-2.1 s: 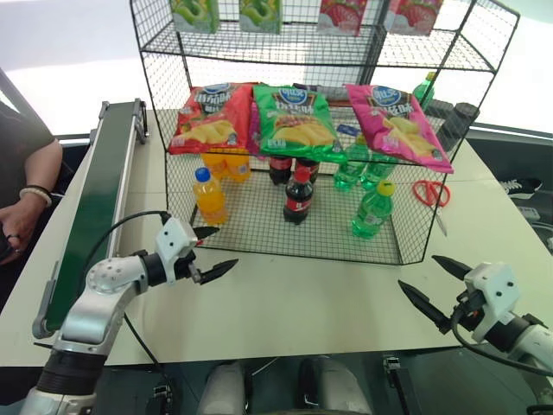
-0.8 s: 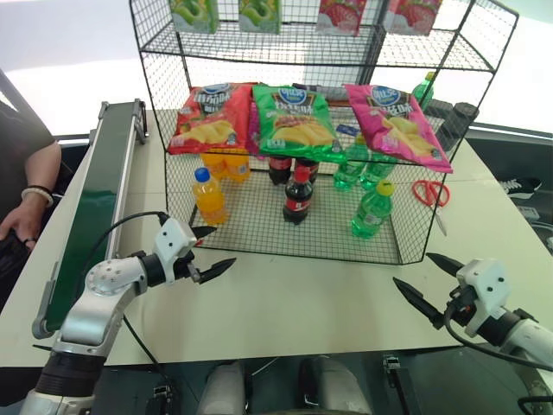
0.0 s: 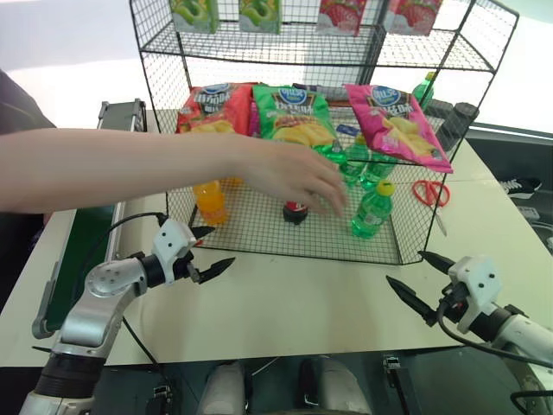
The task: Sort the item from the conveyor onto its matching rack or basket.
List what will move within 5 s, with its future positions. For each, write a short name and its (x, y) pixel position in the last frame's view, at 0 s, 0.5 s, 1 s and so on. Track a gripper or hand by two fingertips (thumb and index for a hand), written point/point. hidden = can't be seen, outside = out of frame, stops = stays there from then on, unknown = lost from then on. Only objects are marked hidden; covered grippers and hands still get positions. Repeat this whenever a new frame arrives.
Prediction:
green soda bottle with yellow cap: (372, 210) (372, 210) (334, 206) (23, 107) (77, 81) (104, 89) (100, 99) (96, 109) (90, 122) (86, 135) (81, 150)
left gripper: (216, 227)/(236, 257) (215, 227)/(236, 255) (215, 227)/(236, 255) (207, 224)/(229, 251) (119, 200)/(156, 207) (78, 214)/(122, 212) (71, 222)/(115, 217) (64, 229)/(109, 221) (63, 230)/(107, 222) (53, 233)/(97, 222) (47, 235)/(91, 223)
right gripper: (385, 275)/(417, 251) (385, 273)/(416, 248) (382, 270)/(414, 246) (379, 268)/(411, 244) (360, 263)/(391, 236) (325, 258)/(351, 227) (321, 261)/(347, 231) (320, 262)/(346, 234) (319, 264)/(345, 234) (316, 262)/(342, 233) (312, 261)/(338, 233)
hand on the left: outside outside outside (28, 233)/(23, 253) (27, 233)/(22, 254) (26, 232)/(20, 252) (15, 234)/(13, 252) (3, 236)/(7, 251) (5, 237)/(9, 249) (20, 225)/(29, 240) (28, 219)/(38, 233)
hand on the right: (324, 213)/(345, 213) (387, 214)/(404, 204) (342, 192)/(357, 181) outside (57, 62)/(67, 57) (92, 67)/(105, 61) outside outside outside outside outside

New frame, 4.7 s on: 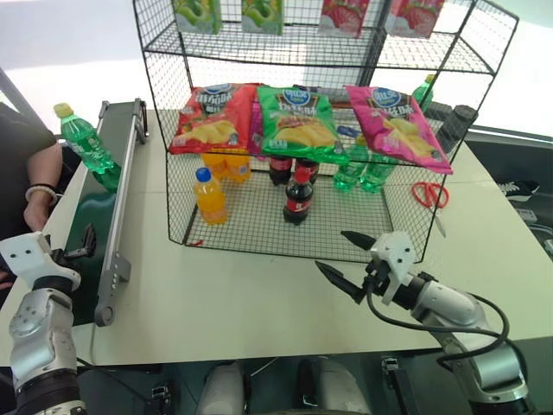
green soda bottle with yellow cap: (85, 140) (78, 156) (71, 174) (64, 192) (62, 206) (88, 187) (151, 196) (239, 223) (292, 239) (323, 232) (370, 216)
left gripper: (47, 235)/(91, 223) (47, 235)/(91, 224) (46, 234)/(90, 223) (44, 232)/(88, 221) (49, 224)/(94, 214) (78, 204)/(127, 196) (146, 205)/(185, 211) (240, 222)/(261, 248) (298, 229)/(307, 270) (281, 228)/(293, 268) (256, 230)/(272, 264)
right gripper: (314, 260)/(340, 232) (311, 262)/(336, 234) (307, 263)/(332, 233) (301, 272)/(323, 239) (293, 286)/(313, 250) (294, 287)/(313, 251) (287, 278)/(308, 241) (275, 263)/(298, 226) (269, 253)/(294, 218) (301, 240)/(331, 218) (350, 215)/(386, 210)

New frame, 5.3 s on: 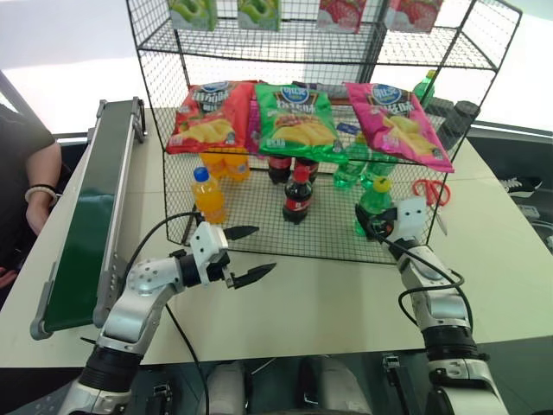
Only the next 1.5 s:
right gripper: (356, 204)/(391, 204) (355, 208)/(394, 205) (360, 227)/(395, 215) (367, 234)/(402, 220)

